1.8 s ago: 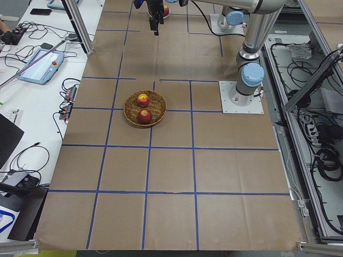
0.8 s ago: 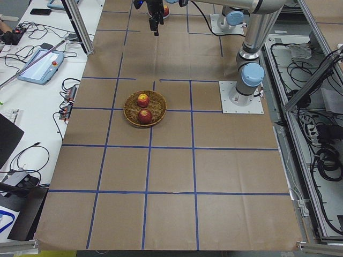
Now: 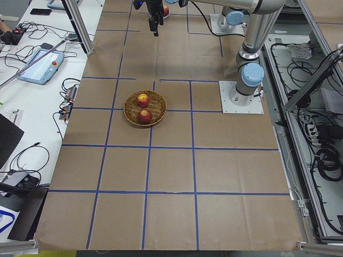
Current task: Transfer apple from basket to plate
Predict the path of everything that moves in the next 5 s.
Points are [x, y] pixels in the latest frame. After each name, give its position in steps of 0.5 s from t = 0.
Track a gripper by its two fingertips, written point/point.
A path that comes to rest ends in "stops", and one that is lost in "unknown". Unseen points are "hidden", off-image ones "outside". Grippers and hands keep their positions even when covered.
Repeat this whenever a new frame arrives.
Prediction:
red-yellow apple: [143, 100] [143, 100] [143, 100] [143, 100] [143, 100] [142, 95] [147, 77] [152, 59] [154, 51] stops
right gripper: [156, 36]/[155, 33] [149, 64]/[150, 60] [142, 92]/[144, 87] [141, 99]/[143, 95] [141, 103]/[144, 98] [141, 99]/[143, 93] [146, 80]/[147, 75] [152, 62]/[151, 58] [154, 52]/[153, 48] [153, 48]/[152, 44] [152, 45]/[152, 41]

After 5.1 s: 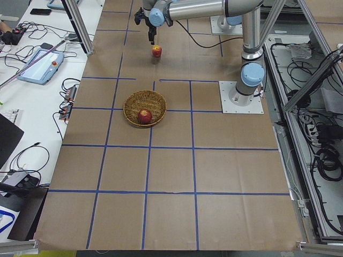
red-yellow apple: [156, 51] [156, 51] [156, 51] [156, 51] [156, 51] [155, 42] [153, 30] [151, 19] hidden hidden hidden
right gripper: [152, 44]/[152, 40] [158, 41]/[157, 37] [163, 39]/[162, 35] [167, 36]/[167, 33] [172, 34]/[171, 30] stops
left gripper: outside outside outside outside [158, 55]/[158, 50] [156, 45]/[156, 40] [154, 33]/[154, 28] [152, 22]/[152, 18] outside outside outside

